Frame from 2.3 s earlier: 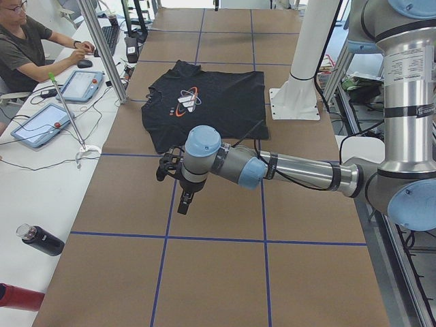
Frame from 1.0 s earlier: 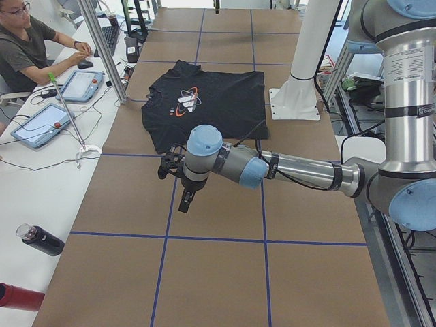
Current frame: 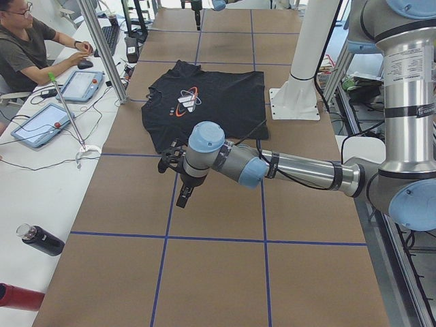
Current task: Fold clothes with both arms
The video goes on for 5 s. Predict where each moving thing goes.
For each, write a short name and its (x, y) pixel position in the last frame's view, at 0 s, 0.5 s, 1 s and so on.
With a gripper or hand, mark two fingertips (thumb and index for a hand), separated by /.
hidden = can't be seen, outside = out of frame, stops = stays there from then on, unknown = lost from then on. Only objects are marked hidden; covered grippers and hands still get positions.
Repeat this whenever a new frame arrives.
hand on the left: (84, 52)/(89, 53) (84, 52)/(89, 53) (84, 51)/(89, 53) (84, 51)/(89, 52) (84, 51)/(89, 53) (83, 52)/(88, 53) (82, 51)/(86, 52) (80, 50)/(84, 51) (77, 49)/(81, 50) stops
robot's right gripper: (200, 30)/(200, 24) (184, 42)/(185, 37) (181, 52)/(183, 47) (179, 58)/(180, 52) (179, 61)/(180, 57) (180, 62)/(180, 58) (179, 60)/(179, 60) (186, 56)/(186, 56) (191, 53)/(191, 53) (187, 58)/(187, 58) (186, 72)/(186, 72)

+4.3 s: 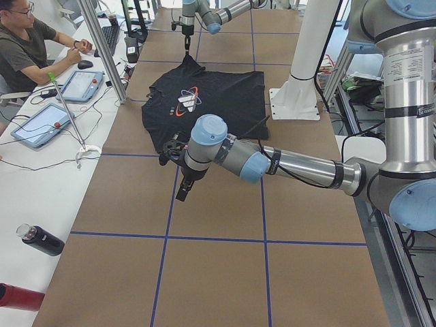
robot's left gripper: (181, 197)/(191, 177) (181, 197)/(191, 177) (181, 197)/(191, 176) (180, 196)/(191, 175) (169, 183)/(180, 164) (160, 164)/(169, 147) (157, 158)/(165, 142) (156, 155)/(164, 141) (154, 154)/(160, 143) (155, 152)/(159, 146) (156, 153)/(160, 147)
robot's right gripper: (188, 54)/(188, 54) (186, 68)/(186, 68) (183, 77)/(183, 77) (181, 80)/(181, 80) (179, 81)/(180, 80) (183, 79)/(187, 74) (199, 68)/(202, 64) (204, 64)/(207, 60) stops

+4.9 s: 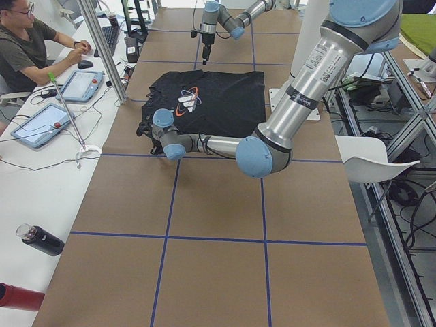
robot's left gripper: (156, 153)/(160, 147) (156, 153)/(159, 148) (156, 153)/(159, 148) (157, 149)/(157, 149) (165, 132)/(165, 132) (173, 114)/(173, 114) (169, 110)/(169, 110) (163, 108)/(163, 108) (164, 108)/(165, 106) (174, 108)/(174, 94) (181, 109)/(181, 93)
robot's right gripper: (205, 64)/(207, 61) (205, 65)/(207, 61) (205, 66)/(207, 62) (205, 66)/(207, 62) (205, 66)/(208, 62) (205, 66)/(208, 62) (206, 67)/(208, 63) (206, 67)/(208, 63) (205, 68)/(208, 64) (207, 70)/(211, 67) (227, 71)/(234, 68)

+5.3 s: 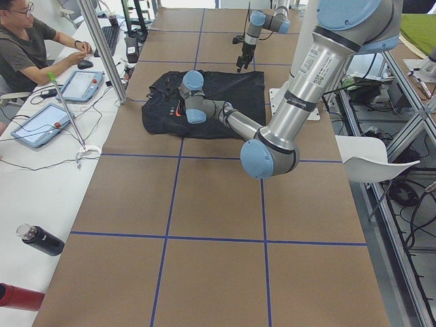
robot's left gripper: (181, 111)/(181, 95) (181, 113)/(181, 97) (181, 114)/(181, 97) (181, 114)/(181, 98) (181, 115)/(181, 98) (181, 115)/(181, 99) (181, 116)/(181, 99) (184, 115)/(183, 98) (211, 118)/(208, 101) (242, 128)/(236, 112) (260, 134)/(253, 120)
robot's right gripper: (240, 72)/(246, 68) (253, 73)/(258, 69) (257, 75)/(263, 71) (258, 75)/(264, 71) (259, 75)/(264, 71) (260, 74)/(264, 71) (261, 73)/(262, 73) (263, 70)/(263, 70) (266, 68)/(266, 68) stops

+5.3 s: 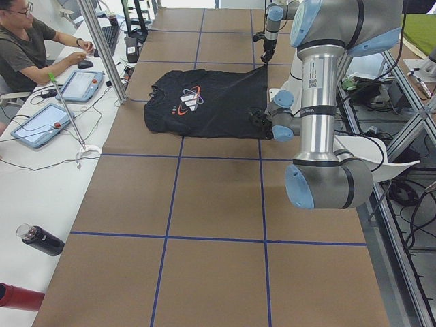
black printed T-shirt: (208, 104) (208, 104) (208, 104) (208, 104) (208, 104) (209, 103) (210, 102) (207, 102) (201, 102) (195, 102) (191, 102)
robot's left gripper: (264, 137)/(256, 124) (270, 139)/(262, 127) (271, 139)/(263, 128) (270, 139)/(264, 130) (268, 138)/(265, 133) (267, 131)/(267, 131) (272, 125)/(272, 125) (274, 119)/(274, 119) (256, 105)/(256, 105) (228, 107)/(228, 107) (198, 112)/(198, 112)
robot's right gripper: (266, 67)/(266, 67) (266, 67)/(266, 67) (266, 67)/(266, 67) (266, 67)/(266, 67) (266, 67)/(266, 67) (265, 66)/(265, 66) (266, 64)/(267, 64) (266, 60)/(266, 60) (253, 53)/(253, 53) (230, 49)/(230, 49) (212, 47)/(212, 47)

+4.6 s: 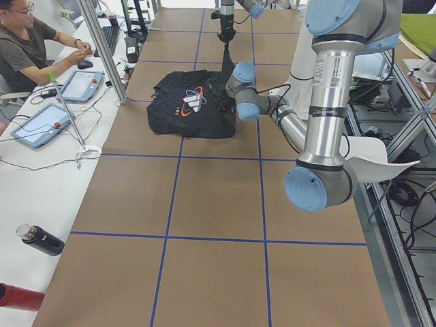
black printed T-shirt: (194, 102) (190, 102) (186, 102) (184, 102) stops
robot's left gripper: (221, 109)/(221, 109) (191, 113)/(191, 113) (171, 118)/(171, 118) (163, 122)/(163, 122) (156, 126)/(156, 126) (154, 129)/(154, 129) (154, 131)/(152, 128) (154, 126)/(152, 121) (156, 122)/(154, 116) stops
robot's right gripper: (226, 48)/(226, 48) (208, 47)/(208, 47) (192, 52)/(193, 52) (183, 57)/(183, 57) (178, 63)/(178, 63) (177, 65)/(178, 65) (175, 66)/(178, 65) (180, 66)/(186, 64) (199, 67)/(205, 64) (209, 72)/(216, 69) (212, 74)/(218, 71)

